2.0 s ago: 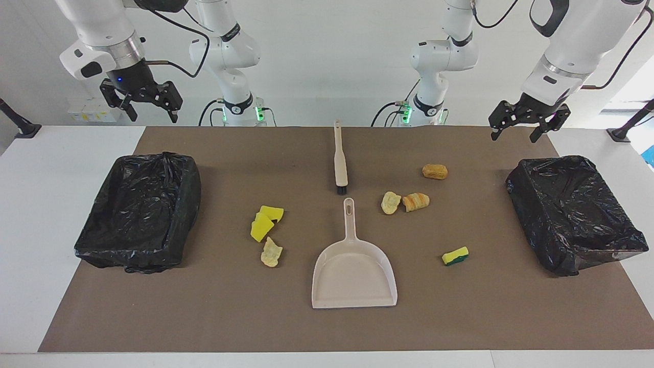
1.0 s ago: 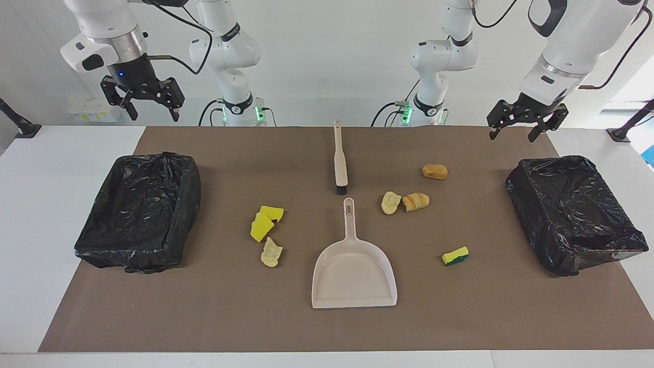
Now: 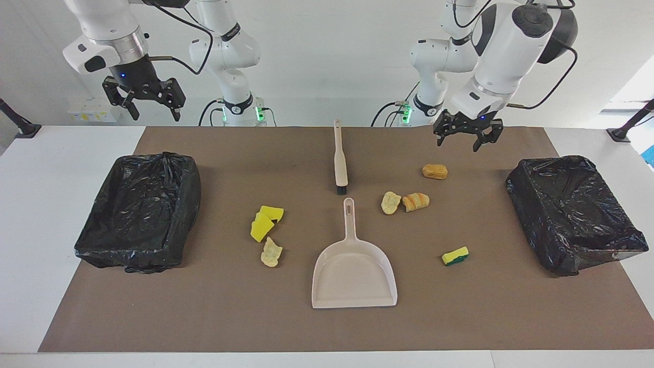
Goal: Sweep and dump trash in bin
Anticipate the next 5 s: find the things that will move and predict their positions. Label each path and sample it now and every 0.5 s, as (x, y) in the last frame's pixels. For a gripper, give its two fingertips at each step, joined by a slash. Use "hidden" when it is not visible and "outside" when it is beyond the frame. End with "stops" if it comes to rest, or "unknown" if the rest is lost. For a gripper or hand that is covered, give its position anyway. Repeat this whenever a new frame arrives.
beige hand brush: (340, 164) (340, 164) (340, 164) (340, 164) (340, 164) (340, 164) (337, 164) (358, 160) (398, 162) (450, 192) (475, 229)
robot's left gripper: (442, 144)/(476, 148) (395, 157)/(424, 165) (342, 152)/(368, 159) (324, 143)/(348, 148) (324, 141)/(344, 145) (326, 143)/(342, 145) (334, 145)/(340, 146) (349, 140)/(356, 140) (389, 137)/(397, 137) (444, 162)/(452, 162) (475, 202)/(484, 204)
robot's right gripper: (138, 117)/(176, 119) (140, 116)/(177, 117) (141, 116)/(178, 117) (144, 115)/(180, 116) (144, 115)/(181, 116) (144, 114)/(181, 115) (144, 114)/(181, 115) (148, 114)/(185, 114) (188, 132)/(223, 134) (262, 191)/(296, 193) (317, 209)/(348, 211)

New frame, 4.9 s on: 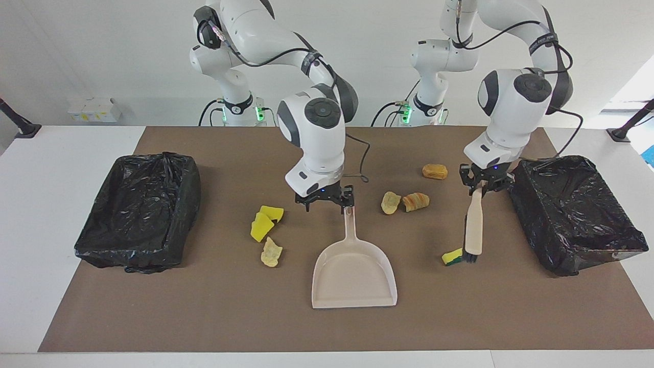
beige hand brush: (474, 223) (480, 263) (463, 249) (443, 207) (458, 188) (469, 172) (468, 156) (452, 148) (432, 154) (428, 170) (437, 181)
beige dustpan: (354, 269) (354, 269) (353, 269) (350, 269) (347, 266) (345, 264) (347, 264) (346, 257) (328, 231) (326, 206) (335, 194)
yellow and green sponge piece: (456, 256) (455, 255) (450, 246) (430, 207) (436, 210) (440, 212) stops
brown bread roll: (434, 172) (434, 172) (434, 172) (434, 172) (434, 172) (434, 172) (434, 172) (434, 172) (427, 173) (419, 184) (420, 190)
robot's left gripper: (472, 195)/(482, 196) (489, 238)/(498, 241) (479, 225)/(486, 229) (458, 183)/(464, 188) (467, 161)/(475, 164) (467, 148)/(475, 149) (460, 133)/(468, 132) (443, 124)/(449, 123) (413, 137)/(419, 134) (406, 156)/(411, 153) (413, 167)/(418, 164)
robot's right gripper: (311, 209)/(342, 211) (330, 215)/(360, 217) (340, 218)/(354, 219) (342, 218)/(345, 218) (332, 214)/(336, 214) (322, 219)/(347, 213) (326, 222)/(341, 218) (327, 220)/(336, 216) (284, 200)/(291, 193) (283, 193)/(286, 185) (300, 185)/(301, 177)

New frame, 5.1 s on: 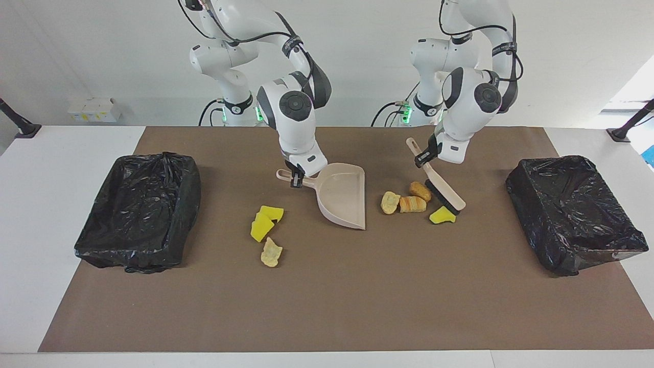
beige hand brush: (439, 183) (455, 193) (435, 194) (390, 185) (354, 173) (370, 175) (392, 169) (381, 169) (352, 160) (352, 149) (347, 156)
beige dustpan: (336, 192) (334, 190) (334, 190) (334, 190) (334, 190) (330, 193) (323, 199) (321, 199) stops
yellow and green sponge piece: (442, 216) (442, 216) (423, 214) (377, 205) (343, 196) (357, 199) (379, 197) (371, 197) (342, 188) (345, 181) (343, 186)
brown bread roll: (420, 191) (420, 191) (412, 190) (372, 182) (337, 177) (328, 177) (323, 181) (321, 181) stops
striped croissant piece: (412, 204) (412, 204) (406, 203) (362, 198) (330, 193) (323, 193) (317, 198) (315, 198) stops
pale pastry piece: (390, 202) (390, 202) (385, 203) (350, 207) (333, 208) (329, 210) (320, 216) (318, 215) stops
robot's left gripper: (417, 167)/(422, 164) (445, 173)/(451, 172) (424, 174)/(431, 173) (382, 167)/(388, 167) (339, 151)/(346, 151) (354, 157)/(361, 157) (379, 146)/(386, 145) (365, 149)/(372, 148) (338, 144)/(345, 143) (345, 122)/(352, 120) (334, 140)/(340, 139)
robot's right gripper: (299, 186)/(300, 177) (297, 183)/(298, 174) (296, 182)/(298, 174) (296, 182)/(298, 174) (296, 182)/(298, 174) (292, 183)/(295, 175) (282, 186)/(285, 178) (281, 186)/(284, 178) stops

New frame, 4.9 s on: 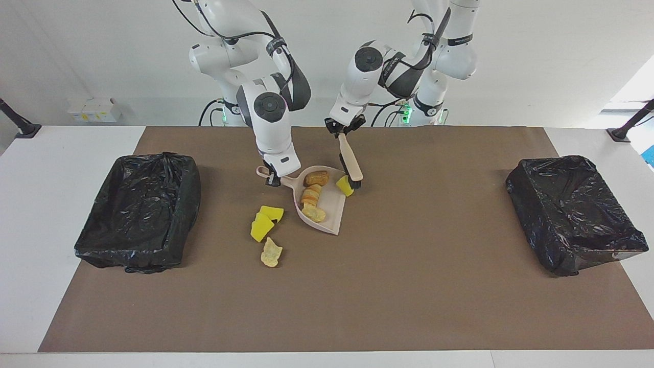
beige hand brush: (348, 155) (339, 161) (328, 181) (343, 181) (358, 176) (358, 173) (355, 172) (346, 165) stops
beige dustpan: (317, 196) (317, 196) (317, 196) (317, 196) (317, 196) (302, 199) (282, 203) (202, 194) (122, 182) (93, 184) (80, 185)
yellow and green sponge piece: (345, 185) (331, 193) (322, 209) (329, 213) (333, 214) (318, 218) (298, 224) (215, 214) (137, 199) (130, 203) (129, 209)
brown bread roll: (317, 179) (317, 179) (315, 179) (315, 179) (316, 179) (304, 181) (287, 184) (213, 175) (141, 165) (121, 168) (126, 175)
striped croissant piece: (311, 195) (311, 195) (310, 195) (310, 195) (311, 195) (296, 198) (277, 202) (197, 193) (121, 180) (117, 184) (122, 189)
pale pastry piece: (314, 213) (314, 213) (312, 211) (312, 212) (313, 213) (297, 216) (275, 221) (188, 212) (109, 200) (111, 207) (121, 224)
robot's left gripper: (335, 137)/(342, 136) (323, 142)/(329, 142) (310, 159)/(317, 158) (324, 164)/(331, 162) (342, 157)/(349, 155) (350, 157)/(357, 155) (342, 156)/(349, 155) (335, 147)/(341, 146) (336, 152)/(355, 149) (362, 161)/(387, 156) (403, 168)/(430, 166)
robot's right gripper: (278, 184)/(281, 176) (278, 184)/(281, 176) (278, 184)/(280, 176) (277, 184)/(280, 176) (277, 184)/(280, 176) (274, 185)/(277, 177) (239, 186)/(243, 178) (157, 173)/(164, 164) (67, 157)/(75, 148) (25, 158)/(32, 150) (24, 165)/(30, 156)

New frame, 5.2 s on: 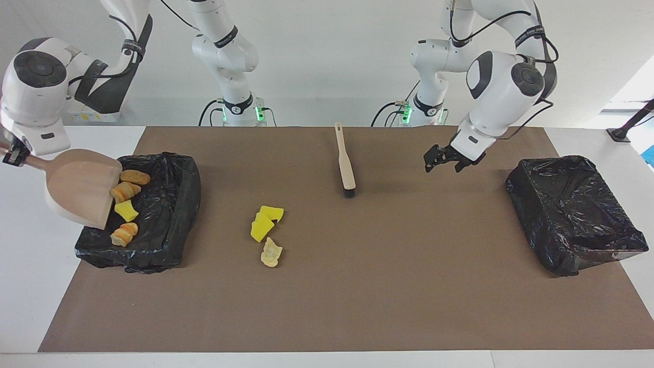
beige dustpan: (77, 184) (94, 172) (172, 186) (262, 218) (325, 242) (352, 250) stops
robot's left gripper: (426, 170)/(454, 170) (470, 157)/(500, 158) (482, 149)/(514, 150) stops
robot's right gripper: (19, 163)/(25, 154) (20, 124)/(29, 115) (128, 144)/(139, 139) (244, 171)/(255, 169) (324, 196)/(334, 195) (347, 209)/(357, 209) (337, 204)/(361, 203) (323, 154)/(353, 153) (328, 130)/(354, 126) (326, 137)/(349, 132) (335, 142)/(349, 138)

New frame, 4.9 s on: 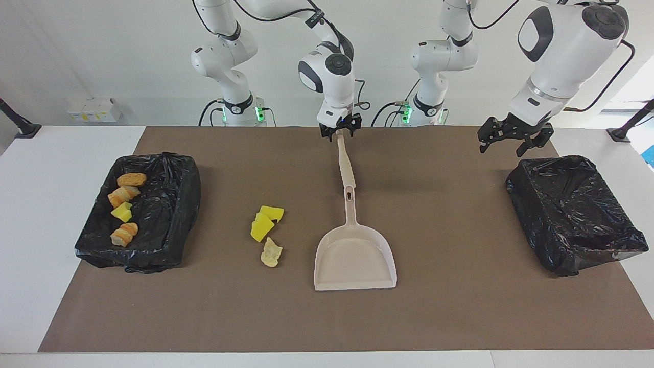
beige hand brush: (345, 166) (351, 166) (351, 168) (346, 168) (343, 170) (338, 171) (343, 170) (336, 164) (292, 155) (243, 177) (234, 206)
robot's left gripper: (484, 151)/(518, 154) (484, 151)/(518, 154) (484, 151)/(518, 154) (484, 151)/(518, 154) (484, 151)/(518, 154) (484, 151)/(518, 154) (484, 151)/(518, 154) (484, 150)/(518, 153) (489, 140)/(524, 143) (464, 142)/(501, 147) (401, 163)/(435, 167)
robot's right gripper: (332, 140)/(351, 136) (340, 144)/(344, 143) (339, 143)/(341, 143) (330, 146)/(332, 145) (324, 149)/(332, 146) (320, 152)/(334, 144) (323, 151)/(329, 148) (324, 146)/(330, 143) (286, 123)/(294, 122) (235, 144)/(243, 144) (219, 179)/(228, 179)

